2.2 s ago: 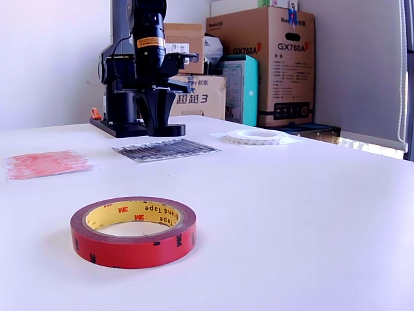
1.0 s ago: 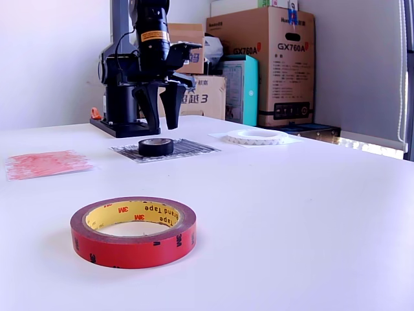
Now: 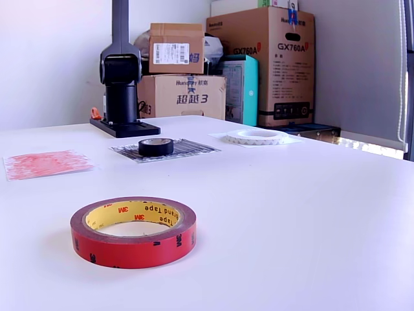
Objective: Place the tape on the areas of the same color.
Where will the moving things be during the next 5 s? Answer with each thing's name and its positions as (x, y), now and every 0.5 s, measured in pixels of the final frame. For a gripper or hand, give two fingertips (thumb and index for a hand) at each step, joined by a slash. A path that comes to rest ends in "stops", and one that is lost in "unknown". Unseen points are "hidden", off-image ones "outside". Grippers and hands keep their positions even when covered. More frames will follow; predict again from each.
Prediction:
red tape roll: (133, 232) (133, 232) (133, 232) (133, 232) (133, 232) (134, 228) (136, 220) (137, 211) (130, 169) (89, 95) (53, 85)
black robot gripper: outside outside (105, 113)/(146, 112) (103, 130)/(140, 130) (99, 159)/(131, 159) (97, 180)/(123, 181) (96, 190)/(118, 190) (95, 199)/(112, 200) (85, 170)/(98, 171) (48, 96)/(59, 98) (17, 85)/(29, 86)

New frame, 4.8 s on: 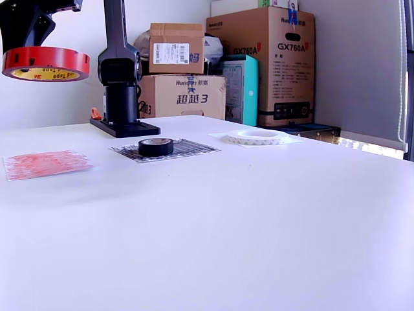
red tape roll: (46, 64) (63, 117) (71, 110) (63, 118) (59, 130) (49, 136) (46, 144) (45, 153) (44, 159) stops
black robot gripper: (12, 64)/(23, 67) (25, 115)/(38, 115) (36, 109)/(49, 108) (30, 115)/(42, 114) (25, 126)/(37, 125) (16, 133)/(28, 132) (11, 137)/(27, 137) (8, 140)/(29, 141) (8, 124)/(33, 128) (19, 51)/(44, 59) outside

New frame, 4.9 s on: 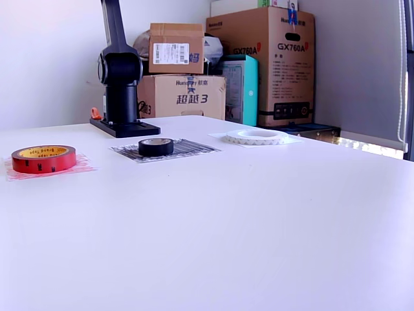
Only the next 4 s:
black robot gripper: outside outside outside (134, 27)/(149, 37) (137, 29)/(151, 38) (137, 29)/(152, 39) (139, 35)/(154, 45) (139, 48)/(154, 57) (140, 62)/(154, 71)
human hand: outside outside outside (229, 3)/(206, 8) (200, 20)/(177, 18) (280, 102)/(252, 106) (306, 118)/(296, 120) (318, 131)/(311, 133) (330, 149)/(320, 151)

